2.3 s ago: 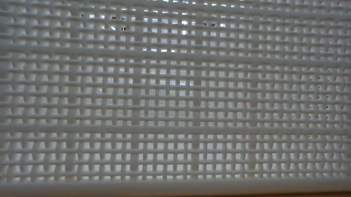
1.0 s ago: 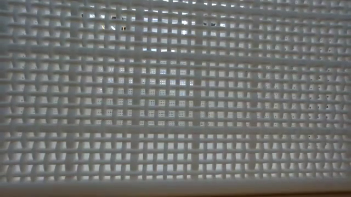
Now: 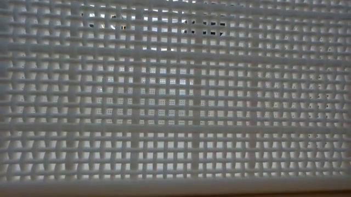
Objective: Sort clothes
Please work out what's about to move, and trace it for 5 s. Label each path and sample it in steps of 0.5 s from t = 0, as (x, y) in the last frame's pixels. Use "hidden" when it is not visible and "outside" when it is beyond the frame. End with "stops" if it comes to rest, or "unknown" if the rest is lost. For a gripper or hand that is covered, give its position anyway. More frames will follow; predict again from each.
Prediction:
dark garment: hidden hidden hidden hidden hidden hidden hidden (188, 37) (129, 66) (171, 90) (177, 105)

